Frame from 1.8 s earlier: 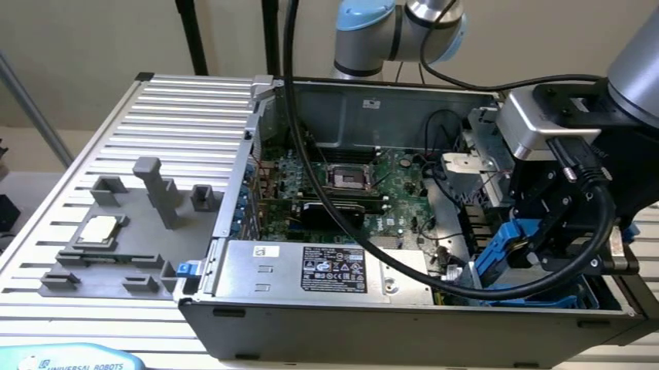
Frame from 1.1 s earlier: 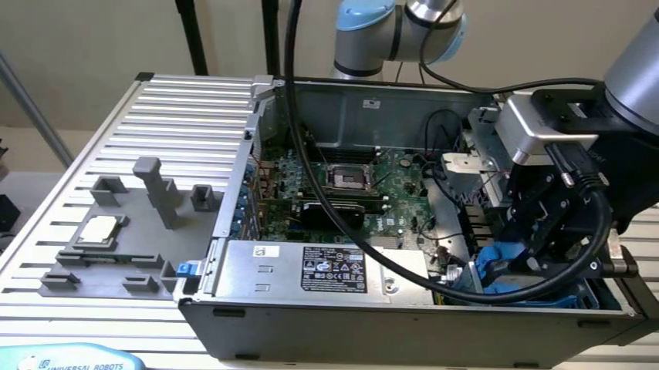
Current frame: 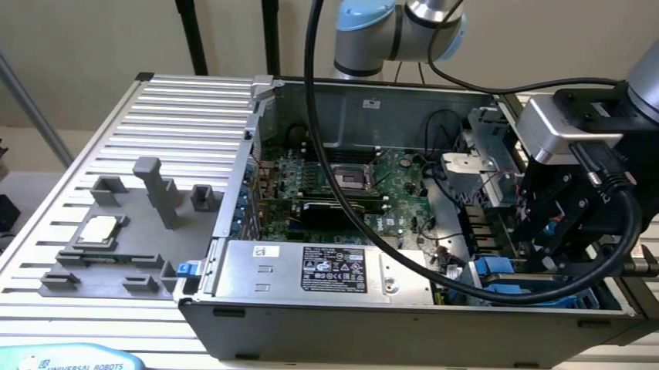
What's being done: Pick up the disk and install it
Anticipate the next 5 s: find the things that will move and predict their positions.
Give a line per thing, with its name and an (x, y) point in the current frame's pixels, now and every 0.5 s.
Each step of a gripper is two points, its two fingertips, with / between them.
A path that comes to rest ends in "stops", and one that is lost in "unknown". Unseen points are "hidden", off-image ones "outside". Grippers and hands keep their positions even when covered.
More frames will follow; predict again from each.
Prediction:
gripper: (522, 240)/(536, 268) (523, 240)/(537, 268) (523, 240)/(537, 268) (523, 240)/(537, 268) (529, 235)/(543, 264) (550, 228)/(566, 257) (569, 229)/(587, 257) (567, 231)/(584, 259) (560, 231)/(576, 258) (553, 231)/(568, 257) (544, 222)/(569, 264)

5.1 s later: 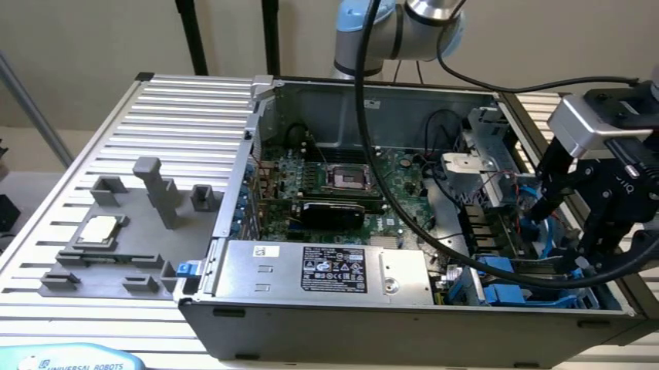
gripper: (542, 222)/(567, 264) (541, 224)/(570, 272) (547, 232)/(576, 284) (552, 233)/(581, 285) (558, 234)/(588, 286) (558, 236)/(590, 288) (559, 238)/(592, 289) (562, 241)/(591, 283) (563, 242)/(585, 277) (564, 244)/(581, 271) (566, 249)/(577, 265)

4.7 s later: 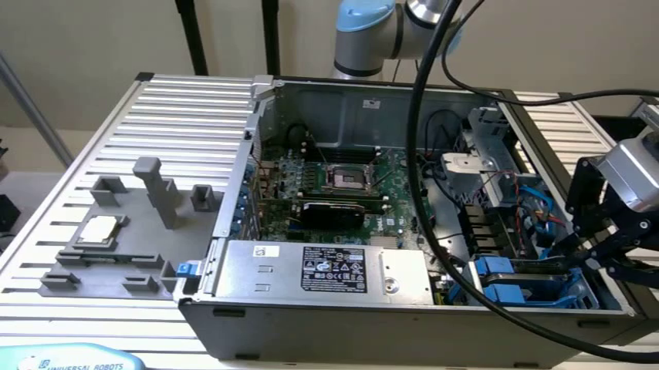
drive cable connector: (549, 257) (549, 257) (549, 257) (547, 255) (536, 255) (525, 255) stops
gripper: (565, 247)/(578, 267) (570, 254)/(573, 260) (569, 254)/(573, 260) (567, 253)/(571, 259) (551, 252)/(555, 259) (537, 252)/(540, 258) (538, 253)/(541, 259) stops

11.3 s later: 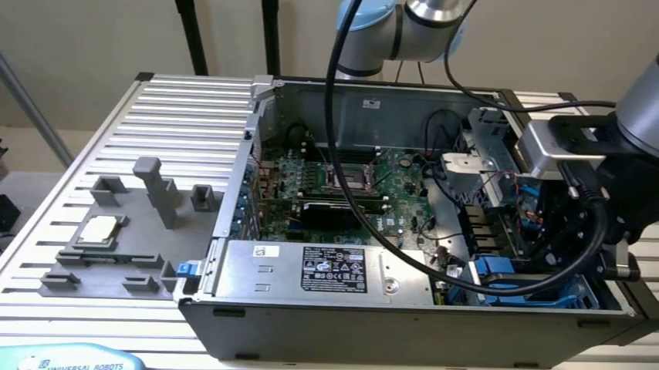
gripper: (541, 258)/(543, 264) (540, 259)/(542, 264) (539, 259)/(542, 264) (539, 255)/(544, 267) (542, 251)/(547, 263) (535, 249)/(540, 262) (531, 249)/(536, 262) (531, 249)/(536, 262) (531, 249)/(536, 262) (533, 247)/(538, 260) (541, 238)/(547, 251)

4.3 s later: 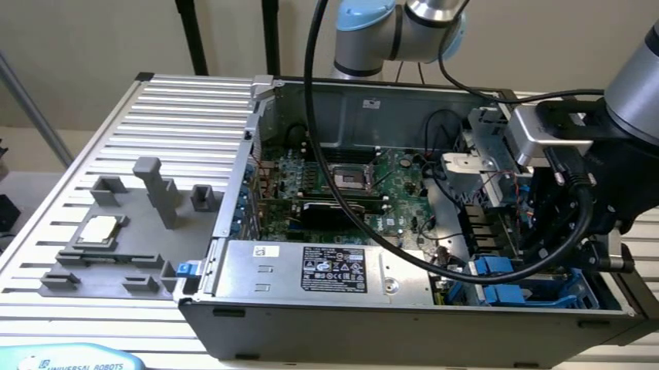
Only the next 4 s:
gripper: (531, 249)/(536, 261) (537, 242)/(542, 255) (548, 230)/(554, 243) (550, 223)/(556, 236) (544, 217)/(550, 229) (540, 219)/(546, 231) (537, 223)/(543, 235) (535, 224)/(540, 235) (534, 226)/(536, 231)

